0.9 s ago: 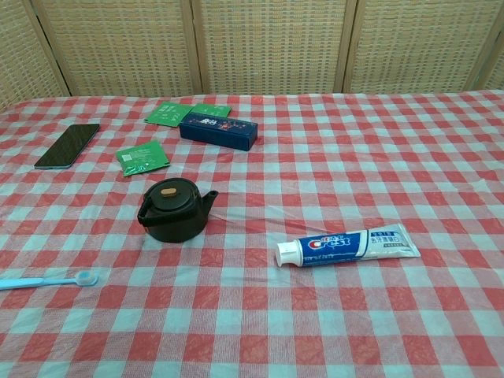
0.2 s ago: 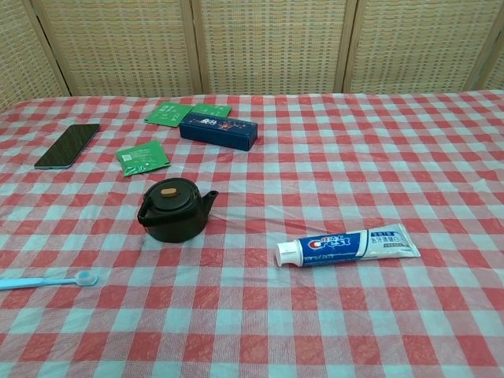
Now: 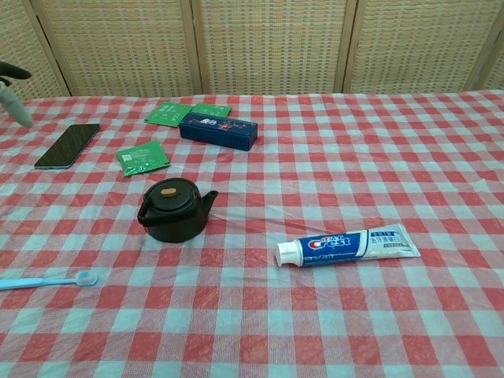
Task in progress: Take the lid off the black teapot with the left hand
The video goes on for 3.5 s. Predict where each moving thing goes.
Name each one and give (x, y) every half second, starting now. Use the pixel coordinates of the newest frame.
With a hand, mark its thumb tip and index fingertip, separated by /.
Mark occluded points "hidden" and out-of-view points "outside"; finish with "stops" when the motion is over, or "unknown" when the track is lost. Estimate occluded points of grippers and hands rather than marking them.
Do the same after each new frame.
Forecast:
black teapot lid with wooden knob: (171, 195) (171, 195) (171, 195) (171, 195) (170, 195) (167, 181) (139, 161) (124, 187)
left robot hand: (0, 148)/(29, 124) (129, 171)/(143, 157) (173, 192)/(181, 181) (168, 194)/(174, 185) (167, 196)/(171, 188) (166, 180)/(168, 171) (136, 160)/(138, 152) (121, 187)/(123, 180)

